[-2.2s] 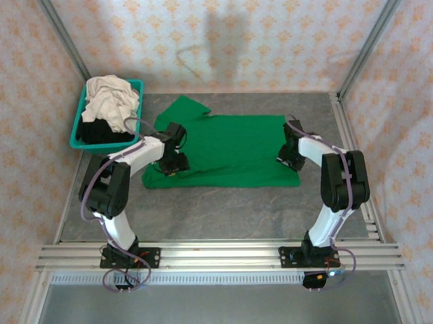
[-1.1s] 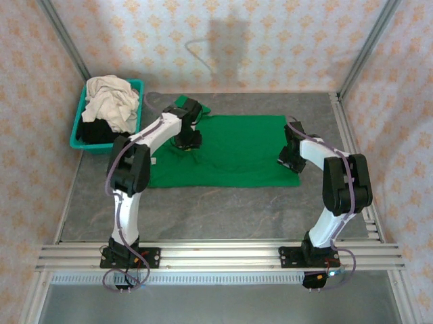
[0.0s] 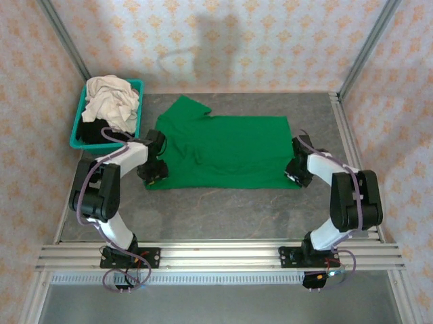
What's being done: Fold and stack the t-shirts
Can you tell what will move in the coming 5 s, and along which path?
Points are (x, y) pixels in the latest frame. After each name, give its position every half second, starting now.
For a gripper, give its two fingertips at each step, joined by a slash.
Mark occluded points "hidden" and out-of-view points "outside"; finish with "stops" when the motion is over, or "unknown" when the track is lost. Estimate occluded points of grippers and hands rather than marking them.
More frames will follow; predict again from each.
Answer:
green t-shirt: (221, 149) (222, 151) (223, 153) (223, 153) (223, 153) (223, 153) (223, 153) (223, 153) (223, 153) (222, 161) (222, 170)
robot's left gripper: (154, 180)/(162, 178) (155, 175)/(167, 171) (202, 154)/(209, 153) (214, 155)/(223, 153) (167, 114)/(181, 110) (170, 116)/(185, 110) (180, 116)/(180, 116) (161, 120)/(174, 116) (172, 180)/(183, 176) (165, 188)/(176, 184) (148, 206)/(164, 199)
robot's right gripper: (291, 177)/(297, 181) (294, 176)/(301, 182) (293, 168)/(300, 173) (296, 167)/(304, 173) (292, 136)/(302, 143) (285, 117)/(296, 123) (287, 124)/(288, 125) (291, 129)/(303, 135) (267, 171)/(275, 176) (270, 178)/(277, 183) (279, 196)/(289, 204)

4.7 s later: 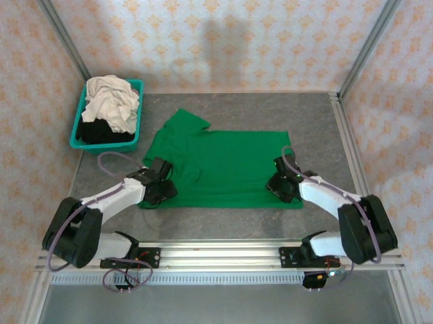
green t-shirt: (221, 166) (223, 172) (225, 176) (225, 176) (225, 175) (225, 176) (227, 182) (228, 188) stops
robot's left gripper: (160, 197)/(171, 192) (152, 177)/(171, 170) (178, 117)/(192, 114) (180, 120)/(193, 118) (182, 119)/(182, 119) (181, 105)/(182, 105) (167, 146)/(167, 146) (165, 181)/(166, 181) (159, 187)/(159, 187) (159, 188)/(159, 188) (163, 157)/(163, 157)
robot's right gripper: (271, 188)/(278, 193) (281, 165)/(294, 173) (294, 143)/(306, 151) (290, 143)/(301, 149) (295, 146)/(296, 147) (297, 137)/(297, 137) (299, 164)/(299, 164) (298, 177)/(301, 180) (302, 176)/(308, 180) (297, 176)/(304, 182) (306, 151)/(306, 151)

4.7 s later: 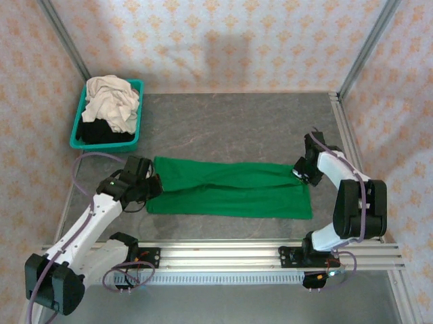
robot's left gripper: (159, 188)/(159, 188) (162, 141)/(162, 141) (153, 176)/(153, 176) (155, 192)/(155, 192) (154, 199)/(159, 196) (161, 186)/(171, 182) (170, 185)/(180, 182) (164, 188)/(170, 185) (160, 188)/(170, 184) (180, 195)/(186, 194) (182, 195)/(182, 195)
robot's right gripper: (301, 179)/(301, 179) (307, 142)/(307, 142) (304, 168)/(304, 168) (303, 178)/(304, 178) (308, 172)/(314, 176) (292, 182)/(298, 186) (302, 179)/(309, 184) (313, 167)/(315, 169) (301, 162)/(307, 165) (281, 181)/(286, 184) (280, 179)/(286, 182)

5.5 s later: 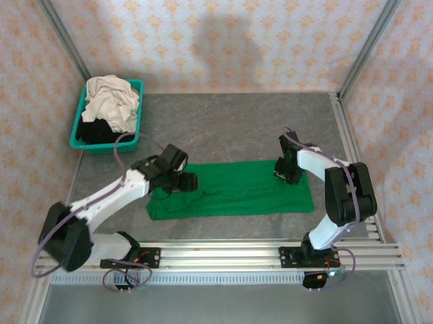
robot's left gripper: (181, 187)/(194, 185) (194, 197)/(203, 197) (196, 210)/(206, 209) (190, 196)/(200, 195) (202, 207)/(212, 206) (209, 215)/(219, 215) (191, 193)/(202, 191) (213, 205)/(224, 205) (192, 195)/(204, 194) (181, 210)/(194, 209) (180, 212)/(193, 210)

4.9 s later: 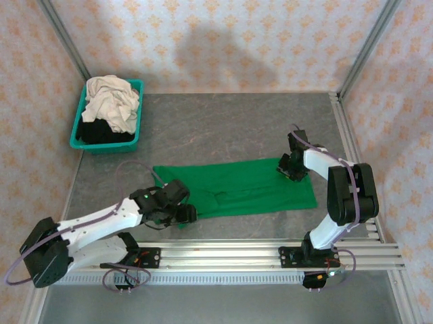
green t-shirt: (231, 190) (232, 189) (234, 187) (235, 185) (234, 181) (244, 171) (230, 171) (225, 171) stops
robot's left gripper: (180, 219)/(193, 217) (166, 188)/(178, 184) (195, 143)/(203, 140) (194, 129)/(207, 126) (203, 144)/(212, 141) (228, 120)/(234, 116) (220, 102)/(232, 95) (198, 161)/(213, 159) (191, 222)/(206, 221) (204, 231)/(208, 231) (201, 230)/(201, 230)
robot's right gripper: (281, 171)/(287, 175) (277, 166)/(283, 169) (270, 192)/(278, 195) (253, 186)/(262, 187) (246, 176)/(254, 178) (250, 184)/(259, 186) (217, 192)/(226, 193) (248, 207)/(260, 209) (251, 219)/(264, 222) (250, 224)/(260, 226) (254, 226)/(256, 226)

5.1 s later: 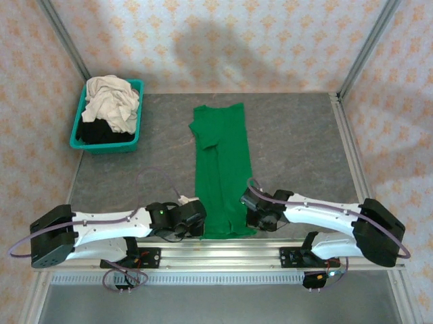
green t-shirt: (224, 172) (223, 162) (222, 152) (222, 148) (222, 148) (222, 148) (221, 148) (222, 149) stops
robot's left gripper: (201, 229)/(201, 229) (196, 194)/(196, 194) (198, 168)/(198, 168) (193, 163)/(201, 160) (187, 154)/(196, 152) (197, 165)/(205, 164) (196, 161)/(201, 161) (189, 157)/(198, 155) (190, 189)/(201, 186) (196, 189)/(205, 186) (196, 191)/(202, 189)
robot's right gripper: (253, 225)/(255, 225) (245, 193)/(245, 193) (244, 164)/(244, 164) (242, 159)/(248, 160) (235, 164)/(243, 165) (235, 149)/(242, 151) (242, 148)/(249, 149) (246, 181)/(251, 181) (250, 187)/(258, 189) (243, 185)/(253, 188) (244, 186)/(256, 189)

